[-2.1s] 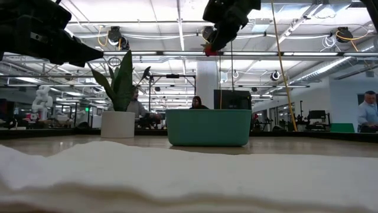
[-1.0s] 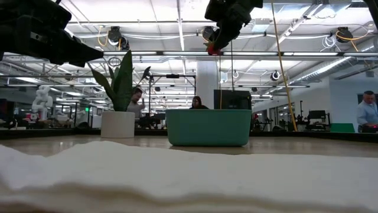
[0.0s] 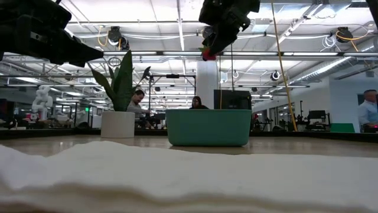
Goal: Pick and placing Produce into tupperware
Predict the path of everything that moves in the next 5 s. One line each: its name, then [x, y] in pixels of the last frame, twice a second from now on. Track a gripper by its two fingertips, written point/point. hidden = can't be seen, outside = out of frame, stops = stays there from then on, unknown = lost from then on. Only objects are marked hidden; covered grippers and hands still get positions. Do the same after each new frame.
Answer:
red strawberry: [209, 54] [200, 51] [194, 41] [187, 54] [185, 69] [183, 84] [183, 95] [185, 102] [186, 111] [186, 114] [186, 115]
robot's right gripper: [209, 55]/[205, 59] [200, 53]/[196, 58] [195, 43]/[190, 49] [188, 55]/[183, 60] [183, 78]/[179, 81] [184, 84]/[178, 85] [185, 98]/[177, 98] [188, 106]/[179, 104] [187, 113]/[177, 111] [187, 119]/[177, 116] [188, 121]/[177, 118]

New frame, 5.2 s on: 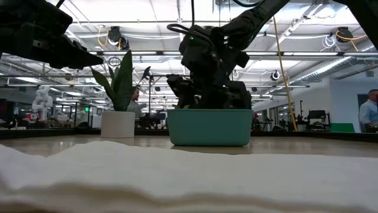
robot's left gripper: [103, 62]/[102, 62] [103, 62]/[102, 62] [103, 62]/[102, 62] [103, 62]/[102, 62] [103, 62]/[102, 61] [103, 62]/[102, 62] [103, 63]/[102, 63] [104, 65]/[104, 65] [107, 66]/[106, 66] [107, 64]/[107, 63] [109, 58]/[108, 58]
robot's right gripper: [188, 121]/[178, 118] [189, 121]/[177, 119] [190, 123]/[179, 121] [190, 123]/[179, 121] [190, 123]/[175, 120] [186, 109]/[176, 106] [180, 108]/[180, 108] [192, 60]/[192, 60] [218, 26]/[218, 26] [236, 5]/[236, 5] [256, 6]/[256, 6]

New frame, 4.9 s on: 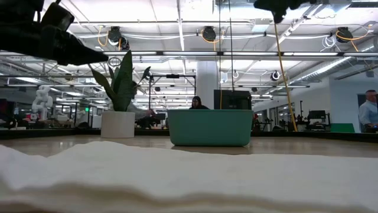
robot's left gripper: [109, 59]/[108, 59] [106, 50]/[105, 49] [104, 51]/[104, 50] [105, 52]/[104, 51] [104, 51]/[104, 51] [97, 45]/[97, 44] [89, 43]/[88, 43] [85, 40]/[83, 39] [87, 51]/[86, 50] [87, 56]/[86, 56] [86, 55]/[85, 54]
robot's right gripper: [252, 2]/[252, 2] [265, 22]/[265, 22] [267, 41]/[267, 41] [273, 37]/[273, 37] [279, 37]/[279, 37] [289, 22]/[289, 22] [298, 17]/[298, 17] [299, 29]/[299, 29] [304, 29]/[304, 29] [304, 35]/[304, 35] [304, 34]/[304, 34]

